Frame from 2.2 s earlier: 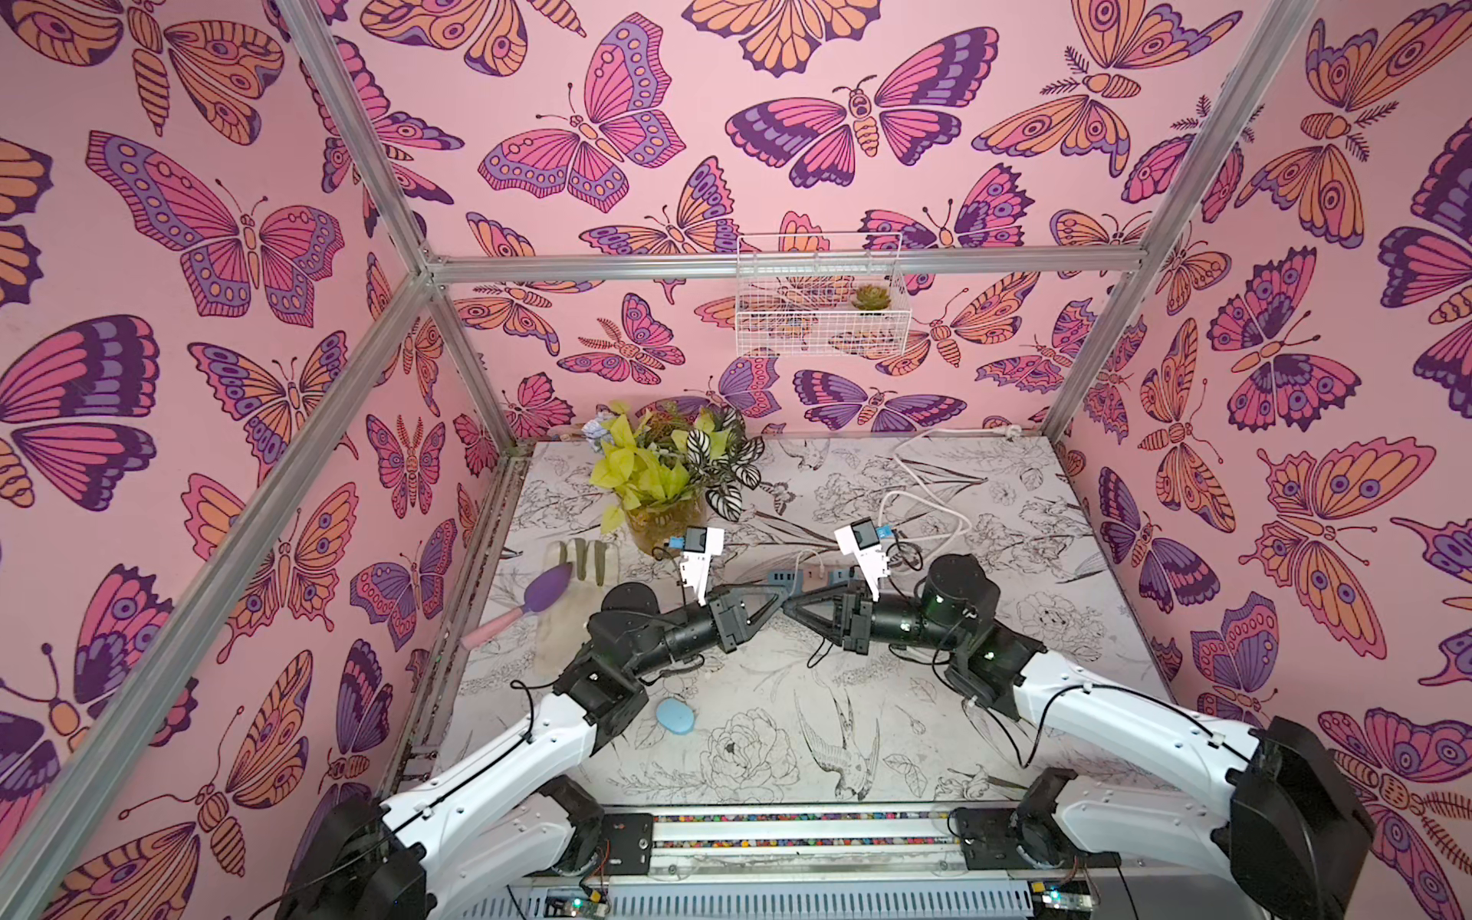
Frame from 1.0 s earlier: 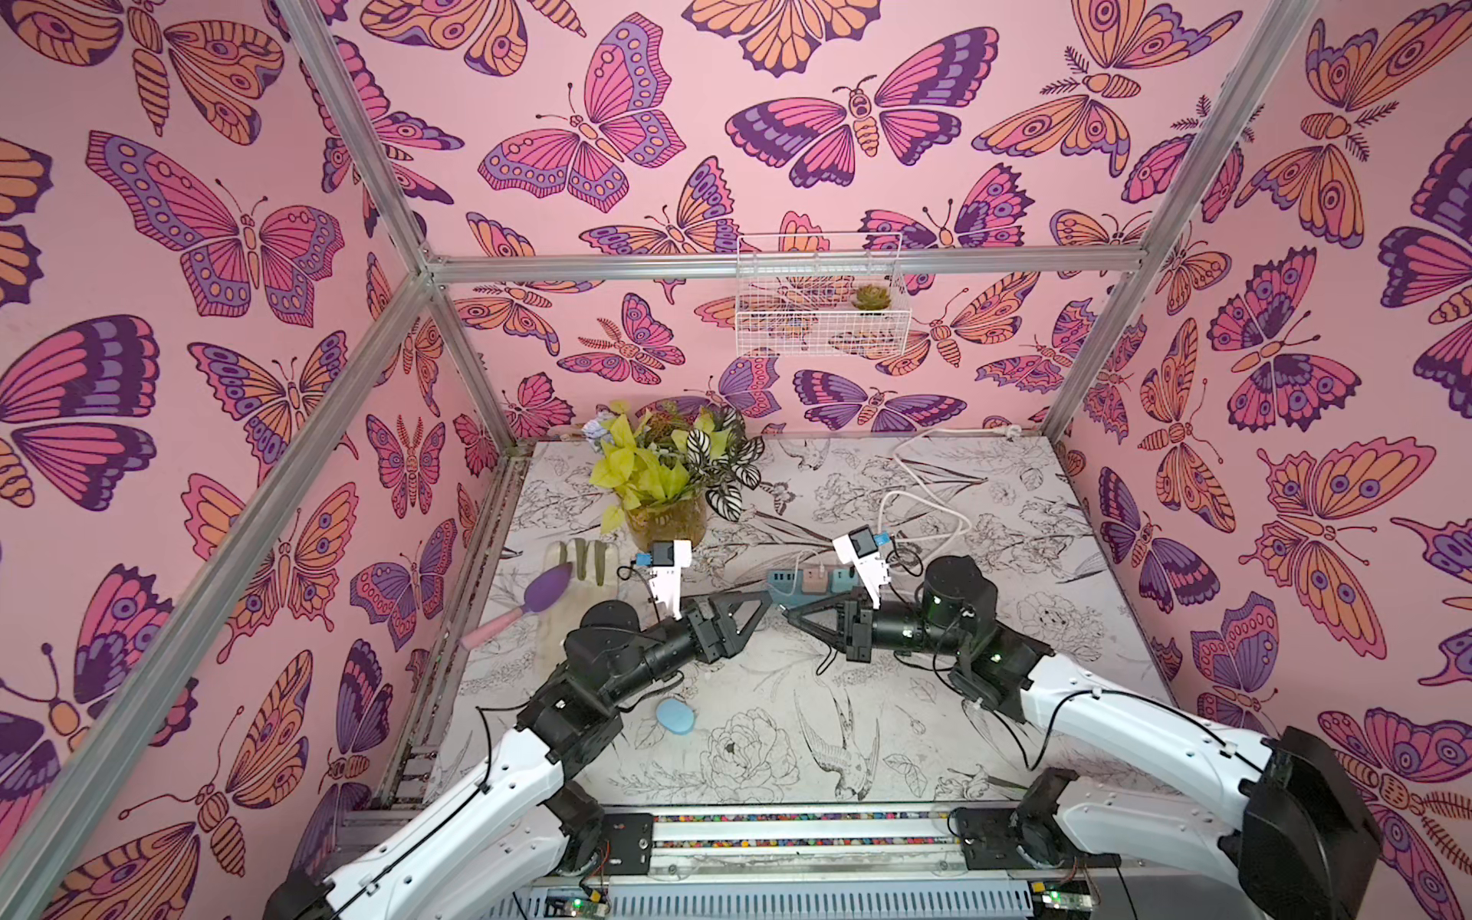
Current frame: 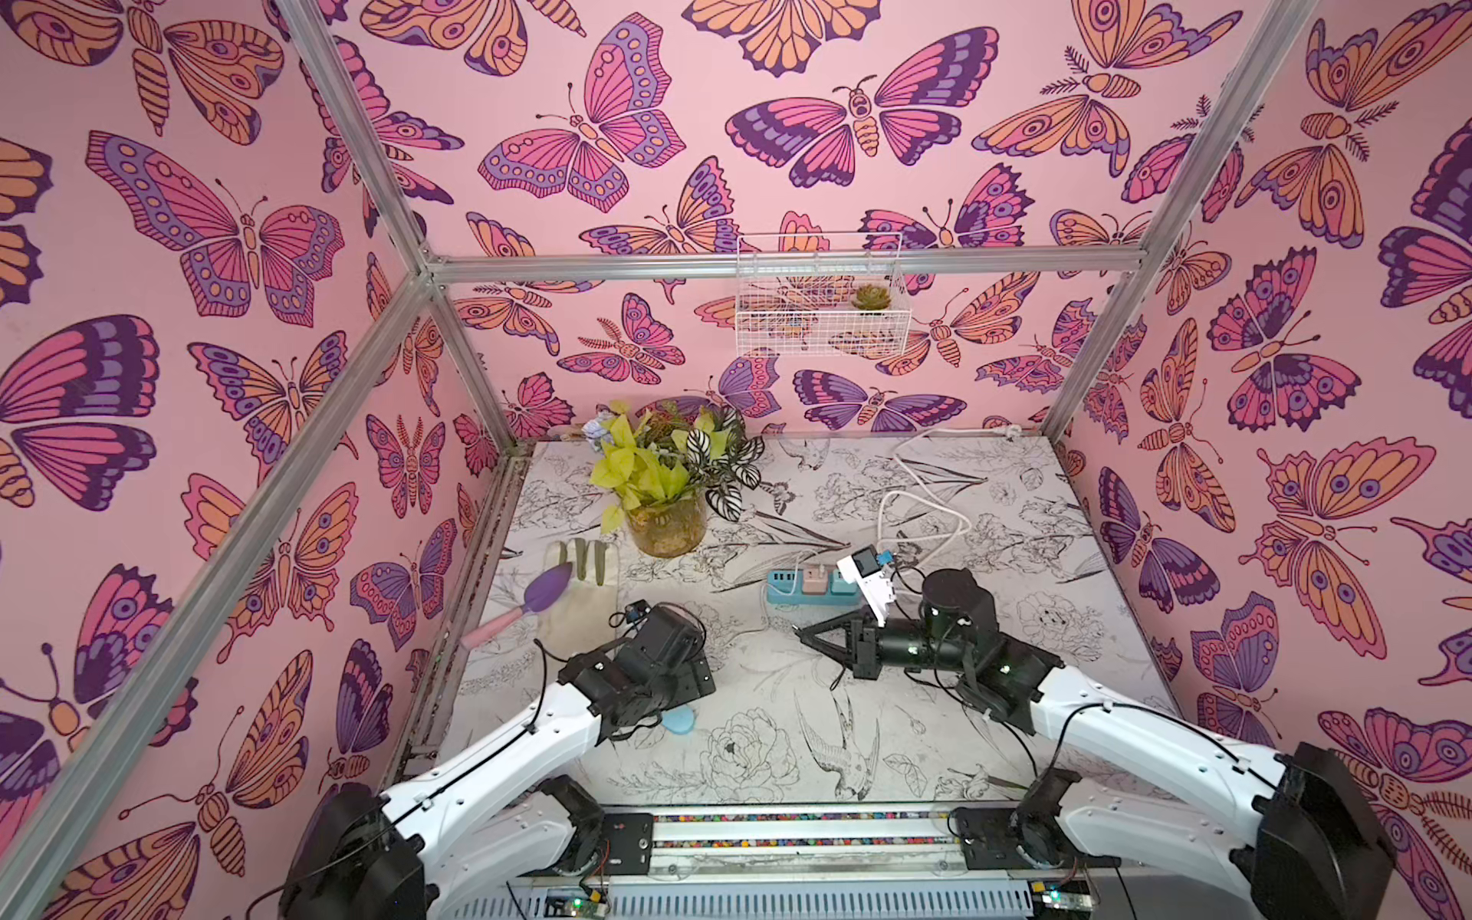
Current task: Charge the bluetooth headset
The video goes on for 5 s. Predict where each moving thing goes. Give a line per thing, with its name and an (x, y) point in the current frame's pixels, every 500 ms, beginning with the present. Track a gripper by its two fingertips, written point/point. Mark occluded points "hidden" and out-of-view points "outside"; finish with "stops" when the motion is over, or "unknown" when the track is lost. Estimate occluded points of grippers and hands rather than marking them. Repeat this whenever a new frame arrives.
blue earbud case: (676, 715) (676, 715) (683, 725) hidden hidden hidden hidden hidden hidden (742, 584) (750, 582)
black charging cable: (842, 667) (842, 667) (842, 667) (842, 667) (842, 667) (842, 667) (842, 667) (842, 664) (839, 655) (829, 650) (821, 641)
robot's left gripper: (651, 691)/(705, 670) (667, 690)/(719, 679) (665, 709)/(722, 704) (661, 721)/(715, 718) (665, 728)/(709, 728) (666, 733)/(705, 734) (680, 714)/(718, 714) (689, 655)/(723, 644) (700, 617)/(726, 595) (733, 594)/(749, 566) (747, 593)/(757, 562)
robot's right gripper: (802, 637)/(803, 636) (802, 639)/(803, 638) (801, 637)/(802, 636) (802, 640)/(803, 639) (803, 641)/(804, 640) (803, 642)/(804, 641) (804, 641)/(805, 640) (811, 637)/(812, 636) (802, 615)/(804, 614) (787, 619)/(788, 617) (775, 608)/(777, 606)

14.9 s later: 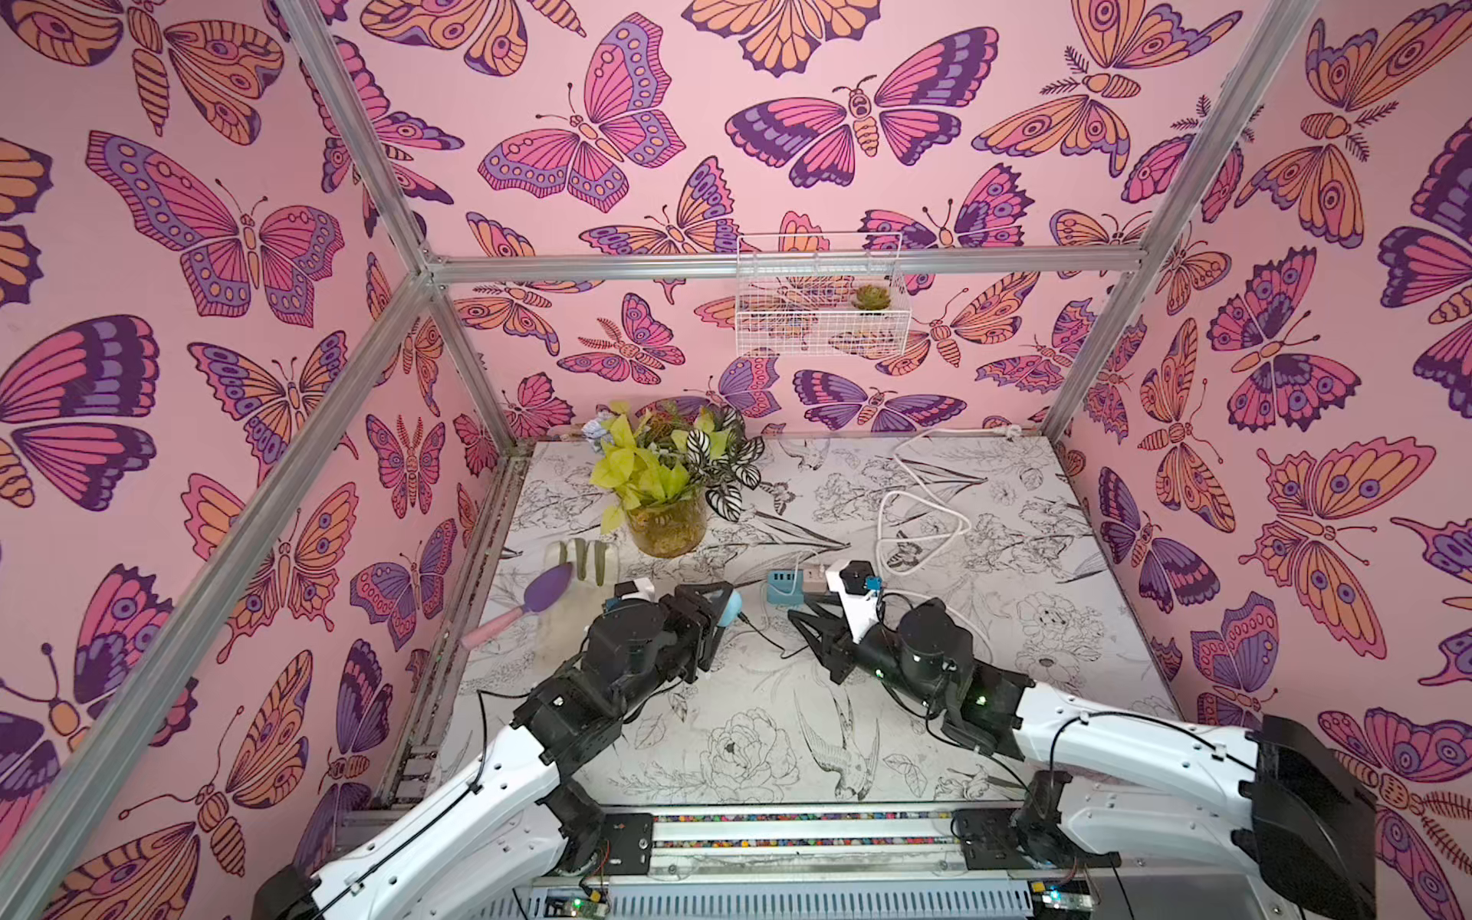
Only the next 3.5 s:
blue earbud case: (729, 607) (713, 650) (701, 684) (697, 695) hidden (702, 672) stops
robot's left gripper: (724, 618)/(729, 586) (702, 667)/(712, 634) (690, 701)/(703, 667) (689, 705)/(702, 671) (691, 702)/(714, 658) (656, 671)/(695, 625) (592, 618)/(654, 595) (548, 590)/(607, 571)
robot's right gripper: (789, 614)/(804, 599) (819, 634)/(835, 619) (821, 646)/(837, 632) (822, 648)/(838, 635) (826, 646)/(843, 632) (834, 635)/(882, 608) (927, 567)/(986, 581) (985, 572)/(1047, 587)

